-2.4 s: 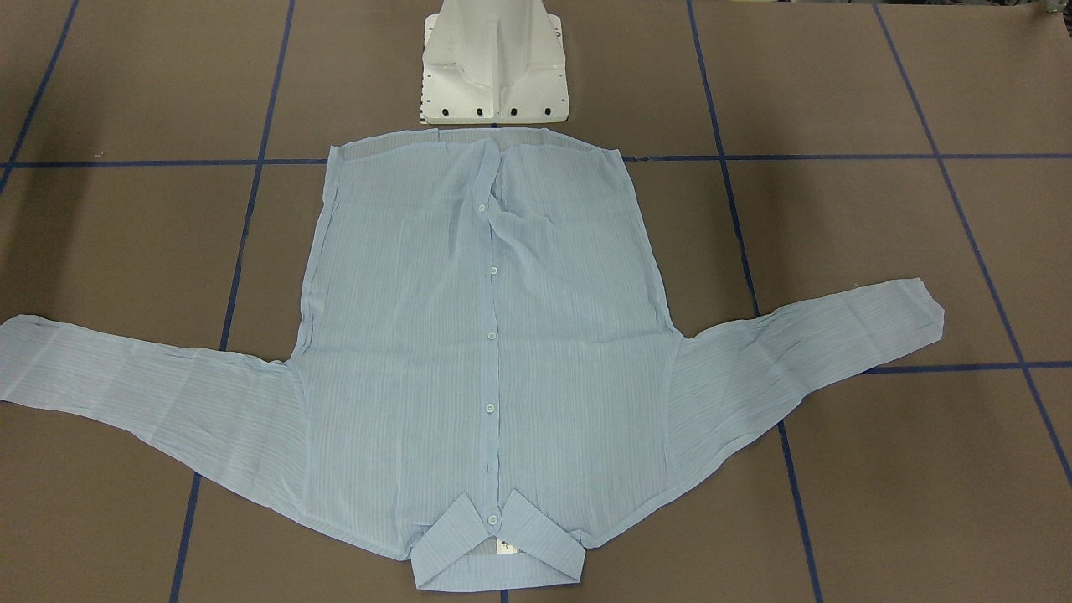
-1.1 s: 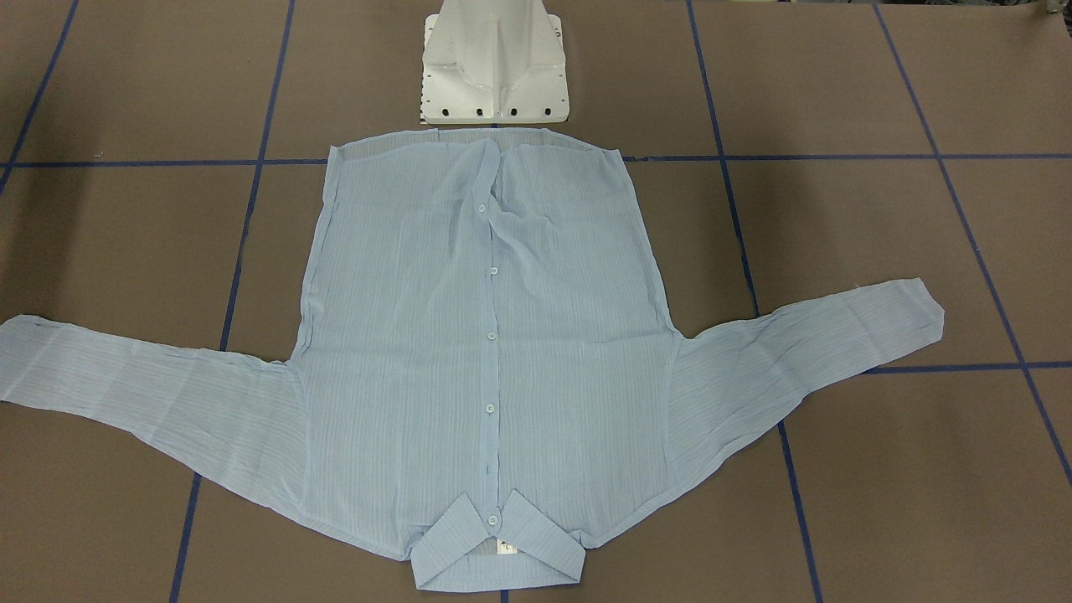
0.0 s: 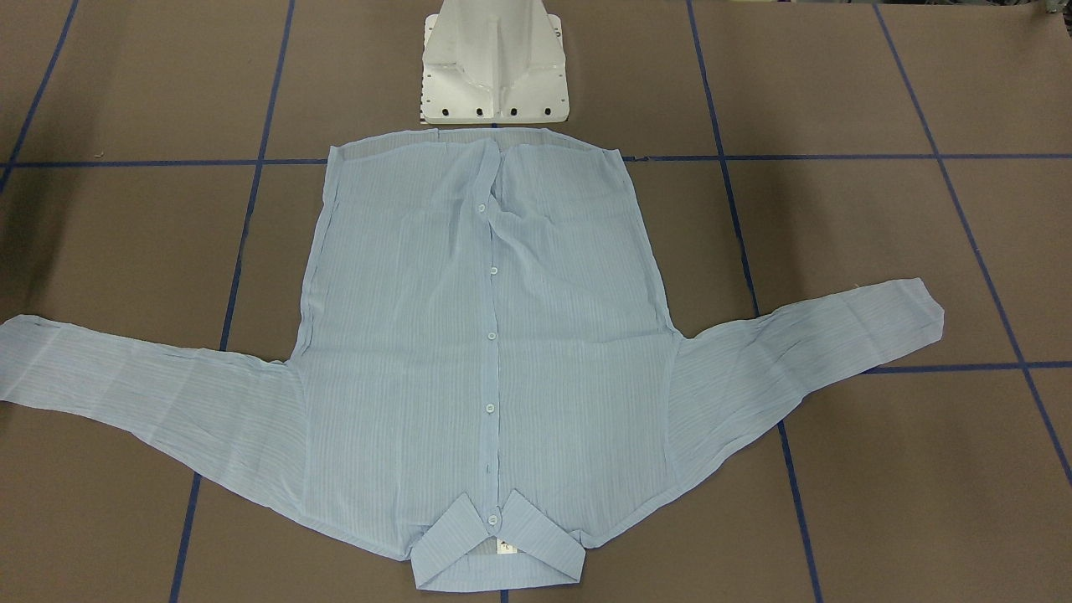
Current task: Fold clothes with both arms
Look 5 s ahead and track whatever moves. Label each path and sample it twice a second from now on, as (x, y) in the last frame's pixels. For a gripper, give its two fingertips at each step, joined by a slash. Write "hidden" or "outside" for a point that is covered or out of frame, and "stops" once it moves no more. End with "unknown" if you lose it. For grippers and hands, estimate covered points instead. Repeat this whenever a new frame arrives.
light blue button-up shirt: (477, 362) (477, 362) (477, 362) (477, 362) (477, 362) (477, 362) (478, 362) (479, 362) (500, 360) (523, 359) (526, 358)
robot's right gripper: outside outside (23, 330)/outside (21, 331)/outside (27, 332)/outside (17, 334)/(9, 336) (15, 334)/(12, 334) (66, 328)/(65, 329) (204, 324)/(202, 326) (372, 306)/(370, 308) (475, 322)/(473, 324)

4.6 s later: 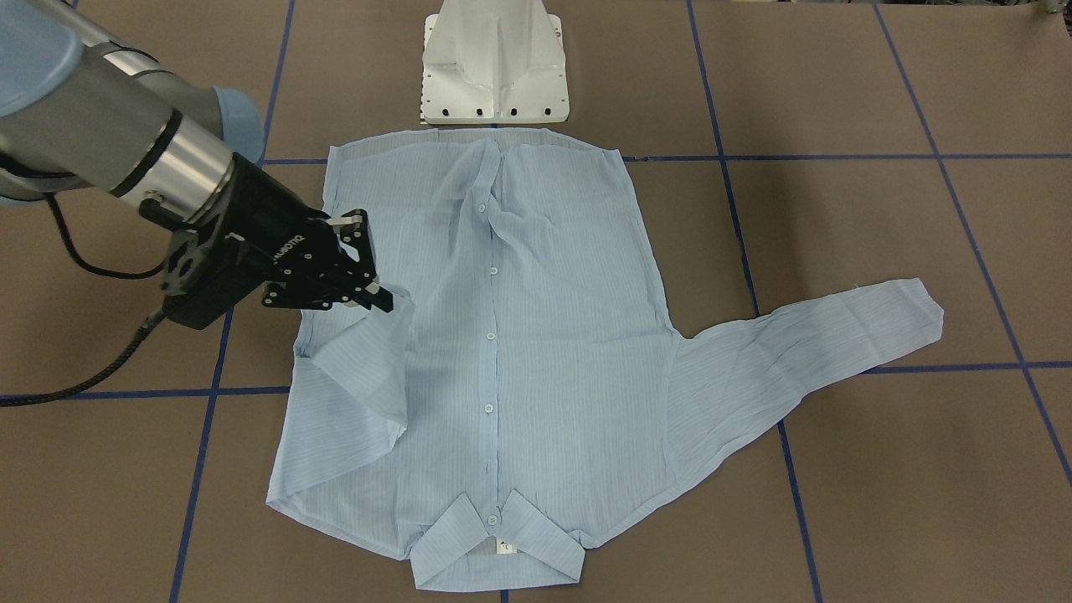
robot's left gripper: outside outside outside outside outside outside/(1050, 238) (1001, 255)/(952, 254) (972, 290)/(924, 291) (966, 308)/(922, 310) (961, 314)/(922, 316) (960, 316)/(923, 318)
robot's right gripper: (387, 307)/(385, 309) (488, 326)/(486, 327) (580, 360)/(578, 361) (625, 342)/(595, 355) (632, 325)/(570, 344) (533, 320)/(464, 336) (404, 293)/(332, 309) (367, 282)/(294, 298) stops

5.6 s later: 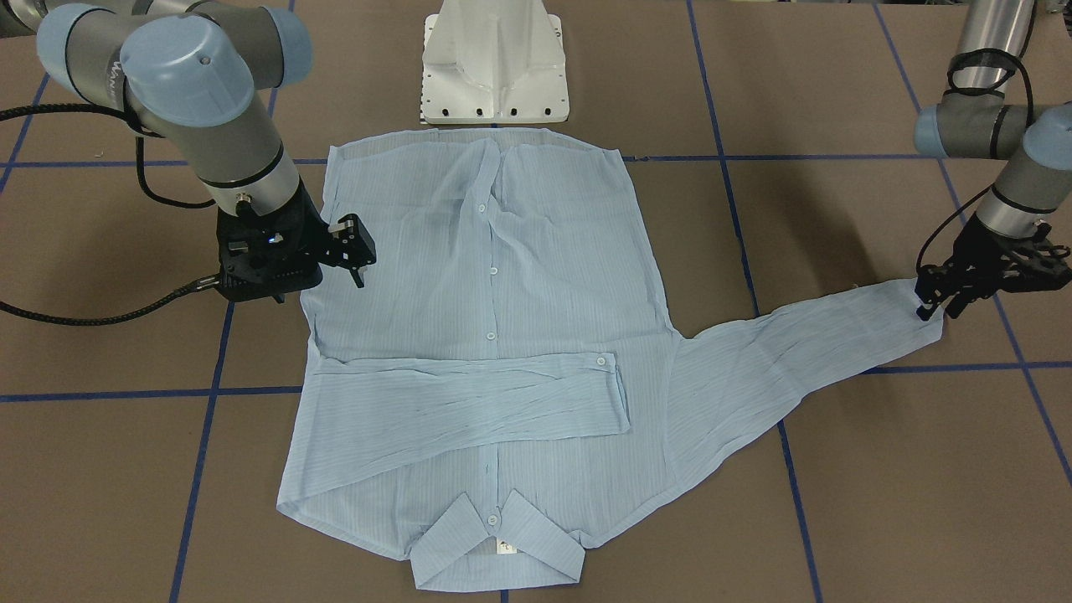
light blue button-up shirt: (526, 358) (526, 358) (526, 358) (525, 358) (523, 358) (515, 358) (504, 359) (492, 360) stops
robot's left gripper: (949, 317)/(920, 319) (945, 317)/(921, 319) (939, 318)/(926, 318) (925, 314)/(925, 314) (885, 294)/(884, 294) (810, 293)/(810, 294) (657, 302)/(656, 302) (553, 345)/(553, 346) (508, 353)/(507, 353) (425, 342)/(425, 342) (399, 358)/(398, 358)
robot's right gripper: (359, 283)/(286, 298) (359, 283)/(286, 297) (358, 283)/(285, 297) (349, 286)/(276, 300) (281, 299)/(204, 313) (161, 297)/(82, 311) (99, 270)/(20, 279) (77, 264)/outside stops

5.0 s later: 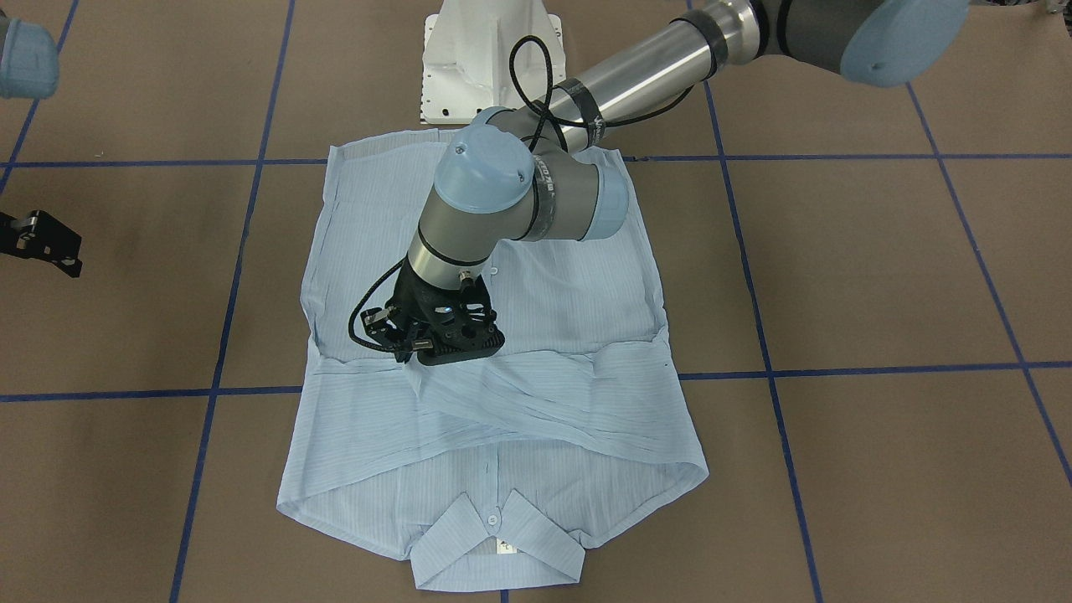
robot's left gripper: (399, 357)/(398, 357) (396, 374)/(396, 374) (409, 375)/(366, 376) (461, 333)/(399, 332) (579, 256)/(519, 251) (660, 201)/(602, 193) (665, 195)/(607, 187) (661, 193)/(603, 184) (660, 193)/(601, 183) (661, 194)/(603, 185) (635, 174)/(582, 171)
robot's right gripper: (76, 271)/outside (77, 275)/outside (80, 278)/(1, 283) (101, 279)/(27, 283) (188, 245)/(123, 250) (299, 190)/(242, 191) (352, 165)/(300, 166) (352, 170)/(308, 170) (353, 165)/(317, 165) (343, 165)/(337, 165) (347, 160)/(347, 160)

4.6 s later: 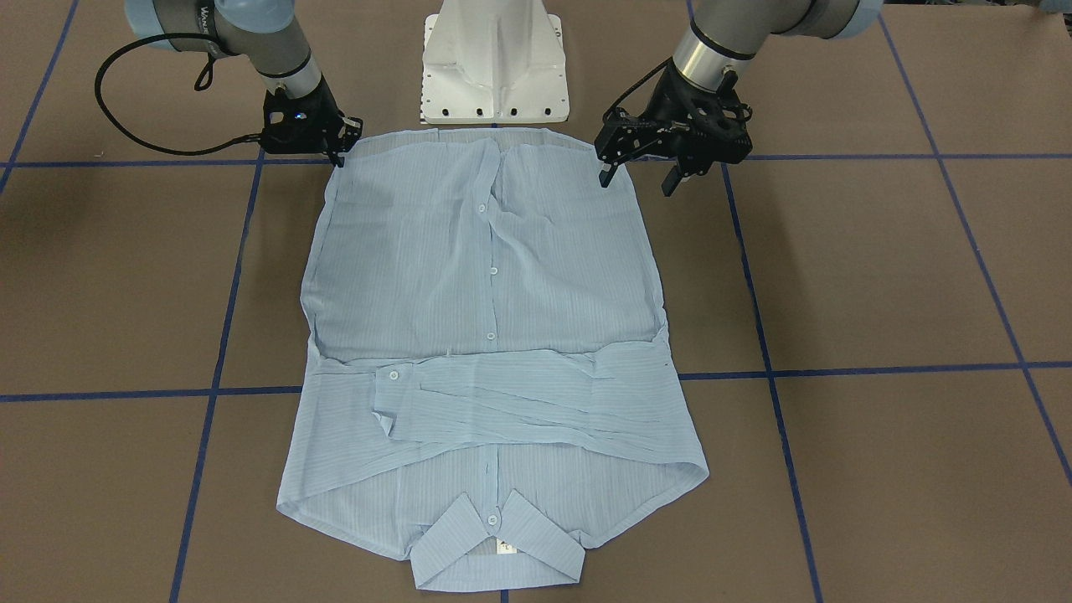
robot's left gripper: (660, 195)/(603, 186) (629, 167)/(577, 165) (628, 134)/(582, 139) (638, 148)/(600, 154) (631, 161)/(605, 166) (619, 167)/(596, 172) (623, 163)/(599, 167) (627, 162)/(603, 167) (615, 164)/(610, 165) (610, 158)/(610, 158) (623, 156)/(623, 156)

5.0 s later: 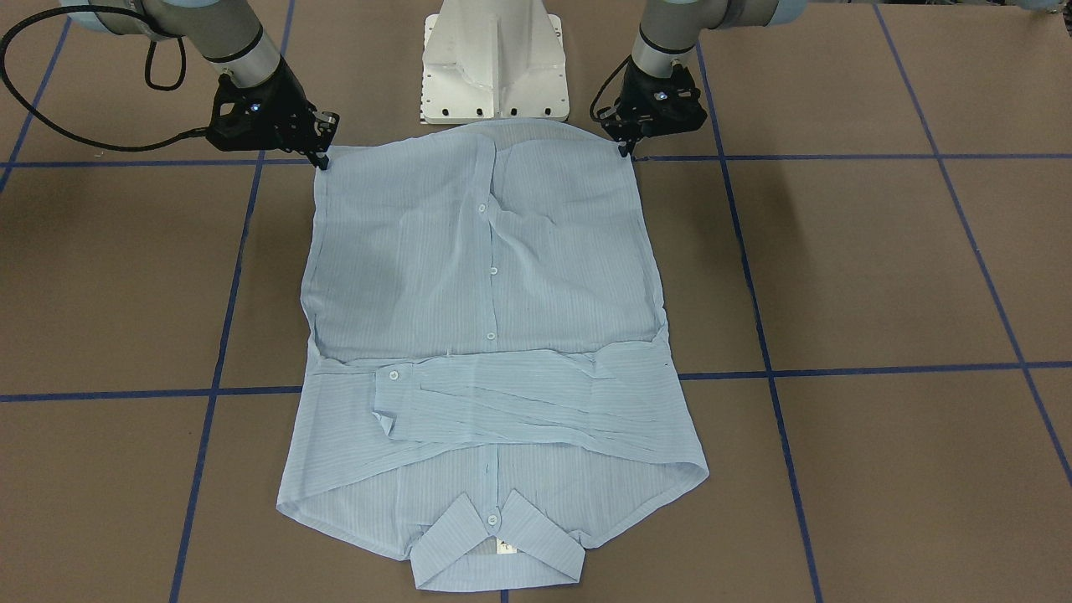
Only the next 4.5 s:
light blue button-up shirt: (491, 357) (490, 358) (489, 360) (489, 363) (491, 371) (492, 384) (492, 419) (492, 430) stops
robot's left gripper: (623, 156)/(622, 156) (634, 162)/(633, 162) (639, 163)/(638, 163) (634, 161)/(633, 161) (638, 167)/(638, 167) (660, 194)/(660, 194) (669, 268)/(669, 268) (683, 375)/(683, 375) (687, 429)/(687, 430) (686, 451)/(686, 452)
robot's right gripper: (325, 167)/(325, 167) (319, 170)/(318, 170) (306, 175)/(306, 175) (298, 180)/(298, 180) (297, 192)/(296, 192) (300, 255)/(300, 255) (271, 351)/(271, 351) (282, 414)/(282, 414) (277, 437)/(277, 437) (276, 450)/(276, 450)

